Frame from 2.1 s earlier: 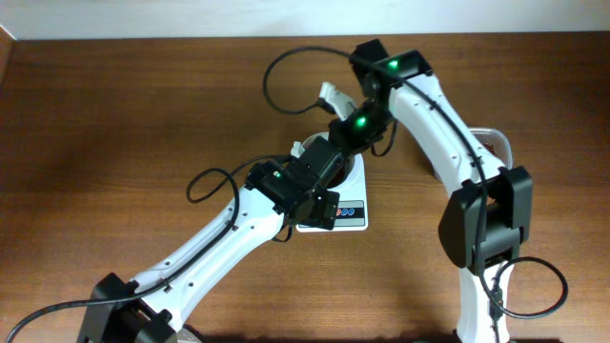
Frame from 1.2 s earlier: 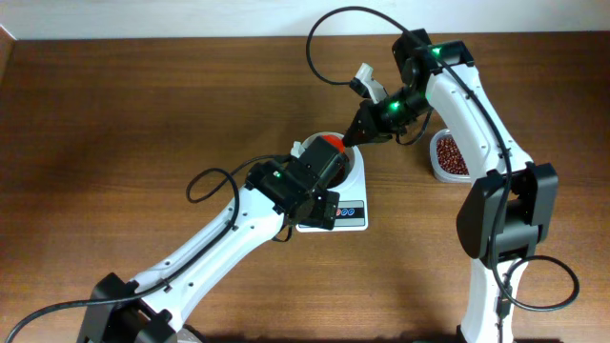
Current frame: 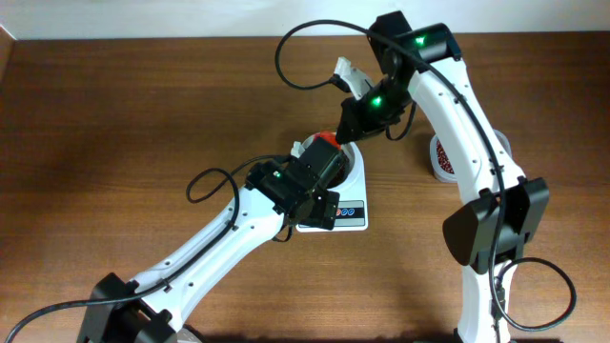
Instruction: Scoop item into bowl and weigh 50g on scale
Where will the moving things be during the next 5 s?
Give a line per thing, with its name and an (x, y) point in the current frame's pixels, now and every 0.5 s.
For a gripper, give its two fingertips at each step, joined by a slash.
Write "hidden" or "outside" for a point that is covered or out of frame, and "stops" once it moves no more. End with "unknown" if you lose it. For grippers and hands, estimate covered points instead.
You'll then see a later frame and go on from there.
red scoop: (331, 142) (335, 143) (336, 145) hidden hidden (331, 146) (330, 135) (338, 120) (355, 109) (350, 118) (346, 122)
robot's right gripper: (339, 139)/(339, 139) (344, 140)/(344, 140) (344, 146)/(345, 146) (334, 155)/(334, 155) (328, 162)/(329, 162) (342, 143)/(342, 143) (341, 128)/(341, 128) (346, 125)/(346, 125) (367, 106)/(367, 106) (356, 118)/(356, 118) (350, 123)/(350, 123)

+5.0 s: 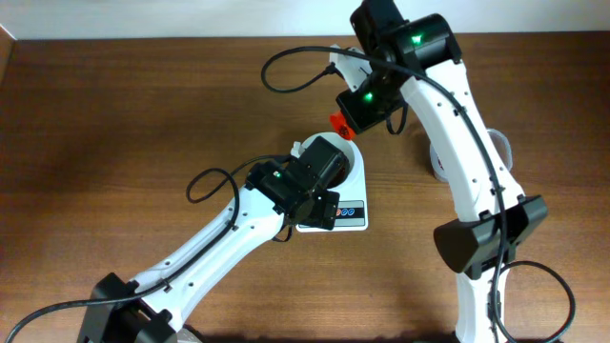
red scoop: (346, 122) (346, 121) (346, 121) (359, 117) (429, 112) (488, 128) (443, 125) (331, 136) (335, 146) hidden hidden
robot's right gripper: (350, 123)/(350, 123) (343, 127)/(343, 127) (350, 121)/(350, 121) (352, 120)/(352, 120) (460, 99)/(460, 99) (486, 132)/(486, 132) (436, 108)/(436, 108) (335, 136)/(335, 136) (339, 147)/(339, 146) (335, 154)/(335, 154) (340, 152)/(340, 152)

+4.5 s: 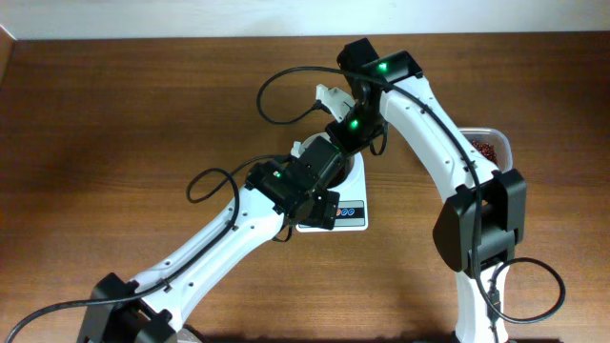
red scoop: hidden hidden hidden (338, 145) (343, 135) (346, 135) (341, 132) (341, 132) (338, 132) (340, 131) (388, 126)
robot's right gripper: (335, 154)/(335, 154) (340, 152)/(340, 152) (334, 157)/(335, 157) (342, 142)/(342, 142) (351, 131)/(351, 131) (349, 134)/(349, 134) (346, 132)/(346, 132) (345, 132)/(345, 132) (343, 131)/(343, 131) (342, 131)/(342, 131) (405, 104)/(405, 104)

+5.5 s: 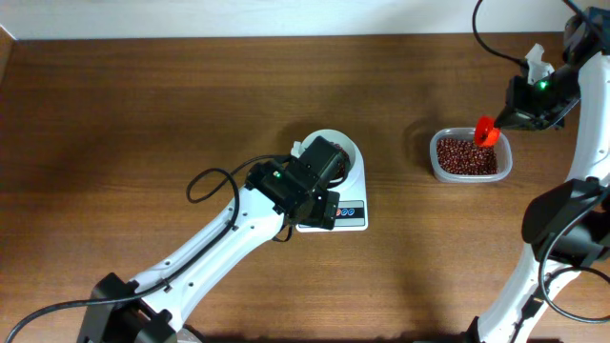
red scoop: (491, 130) (488, 136) (483, 140) (478, 143) (474, 146) stops
robot's right gripper: (496, 125)/(497, 125) (485, 131)/(485, 131) (472, 144)/(480, 145) (454, 142)/(500, 147) (462, 102)/(510, 106) (429, 82)/(470, 86) (420, 82)/(461, 86) stops

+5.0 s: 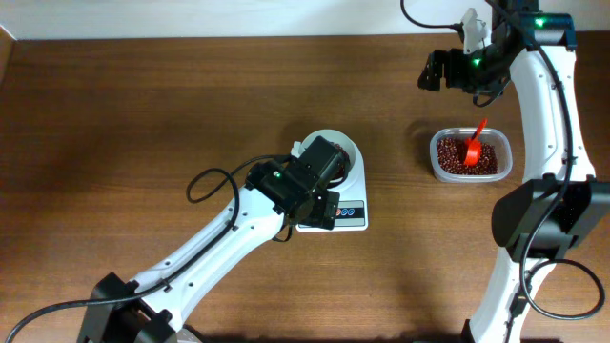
robot's left gripper: (277, 202)/(325, 211) (251, 174)/(307, 179) (219, 211)/(266, 216) (221, 210)/(262, 220) (193, 205)/(234, 204) (171, 212)/(217, 206) stops
robot's right gripper: (420, 82)/(461, 86) (421, 82)/(461, 86) (420, 82)/(461, 86) (420, 82)/(461, 86) (420, 82)/(461, 86) (420, 82)/(460, 86) (420, 82)/(461, 86) (420, 82)/(461, 86) (422, 81)/(464, 83) (477, 63)/(545, 42) (442, 144)/(496, 129)

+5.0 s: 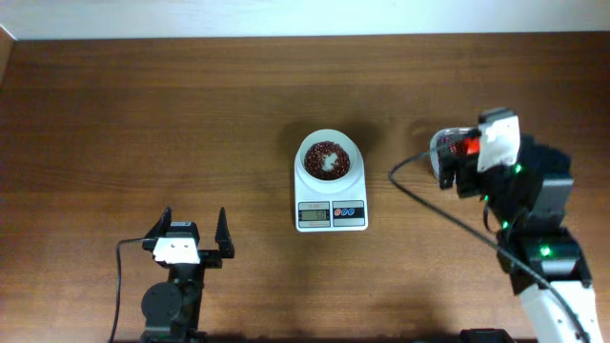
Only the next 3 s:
robot's right gripper: (442, 144)/(496, 129) (431, 213)/(479, 204) (441, 209)/(493, 204) stops

